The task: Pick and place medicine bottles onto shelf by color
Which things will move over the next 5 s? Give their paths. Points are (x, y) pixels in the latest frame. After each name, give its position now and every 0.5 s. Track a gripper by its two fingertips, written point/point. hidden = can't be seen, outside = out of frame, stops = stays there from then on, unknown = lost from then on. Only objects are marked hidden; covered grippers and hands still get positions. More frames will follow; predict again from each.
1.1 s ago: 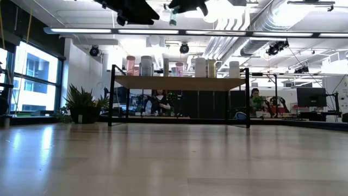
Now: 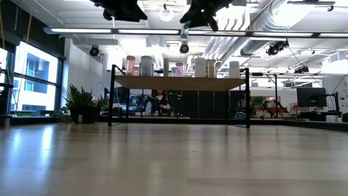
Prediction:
small green medicine bottle: (185, 30) (179, 41) (172, 49) (170, 61) (171, 67) (173, 68) stops
robot's left gripper: (140, 20)/(147, 19) (140, 20)/(147, 18) (140, 20)/(147, 18) (139, 22)/(146, 21) (139, 23)/(146, 21) (139, 23)/(146, 21) (139, 23)/(146, 21) (139, 23)/(146, 21) (135, 20)/(140, 15) (113, 13)/(114, 2) (95, 21)/(89, 7)
robot's right gripper: (181, 22)/(184, 26) (175, 32)/(177, 35) (167, 40)/(169, 43) (164, 54)/(166, 57) (164, 60)/(167, 62) (167, 62)/(169, 64) (167, 63)/(171, 65) (167, 61)/(171, 64) (165, 47)/(170, 50) (161, 24)/(167, 30) (154, 4)/(159, 12)

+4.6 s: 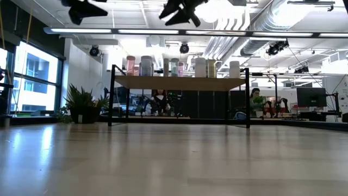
robot's left gripper: (109, 13)/(109, 2) (92, 23)/(85, 8) (91, 50)/(84, 38) (90, 66)/(84, 57) (91, 67)/(87, 59) stops
robot's right gripper: (160, 19)/(165, 25) (152, 2)/(158, 10) outside outside (253, 2)/(255, 8) (266, 29)/(266, 35) (274, 43)/(273, 50) (276, 53)/(272, 62) (276, 56)/(272, 64) stops

